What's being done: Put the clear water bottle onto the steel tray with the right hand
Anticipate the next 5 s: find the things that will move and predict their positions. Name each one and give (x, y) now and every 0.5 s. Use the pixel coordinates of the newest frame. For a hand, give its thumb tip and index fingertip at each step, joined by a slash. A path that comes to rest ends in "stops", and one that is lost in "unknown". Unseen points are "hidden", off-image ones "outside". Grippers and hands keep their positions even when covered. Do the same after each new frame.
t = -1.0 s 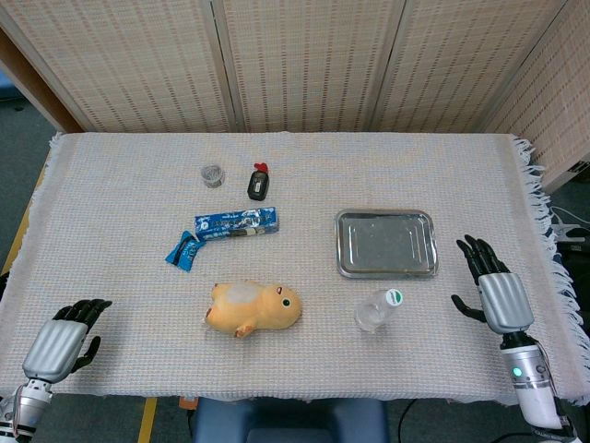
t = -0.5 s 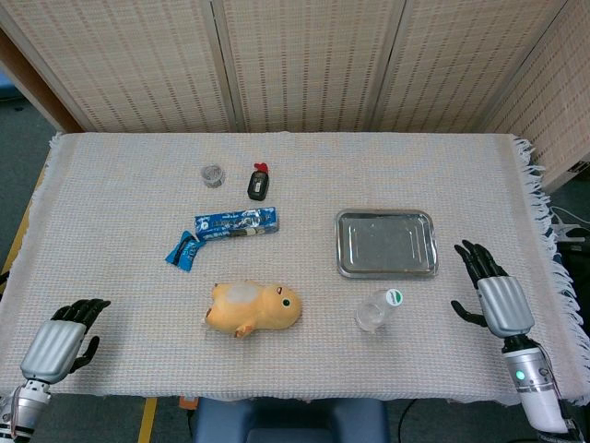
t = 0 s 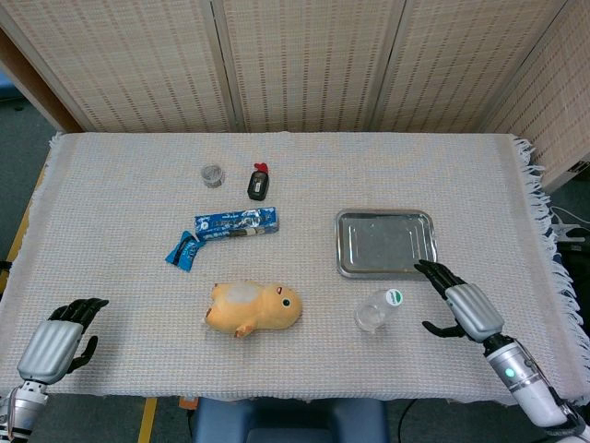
clear water bottle: (377, 310) (372, 310) (376, 293) (391, 266) (393, 259) (381, 269) (392, 256) (395, 259) (387, 269) stops
right robot hand: (423, 323)/(414, 265) (374, 330)/(359, 271) (370, 308)/(363, 281) (384, 281)/(379, 251) (396, 274)/(385, 240) (372, 286)/(365, 257) (382, 272)/(380, 243) (395, 277)/(386, 244) (377, 284)/(370, 258) (377, 283)/(372, 256) (378, 281)/(374, 252)

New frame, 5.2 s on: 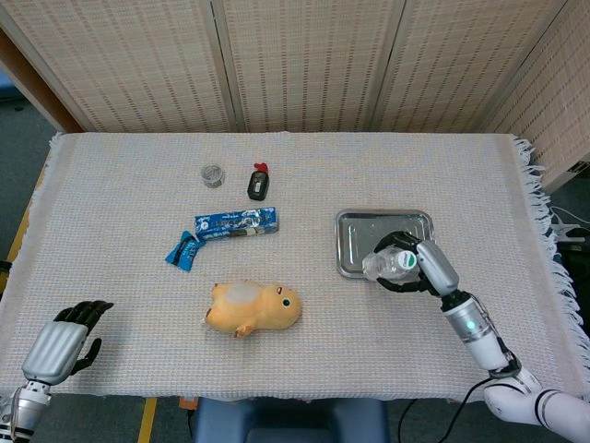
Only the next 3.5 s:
clear water bottle: (387, 264) (379, 266) (388, 256) (402, 241) (403, 236) (401, 237) (405, 241) (410, 243)
right robot hand: (378, 280)/(374, 251) (368, 284)/(363, 253) (378, 273)/(375, 243) (392, 255)/(391, 227) (394, 248)/(393, 222) (394, 249)/(395, 209) (405, 261)/(406, 207) (439, 279)/(436, 226)

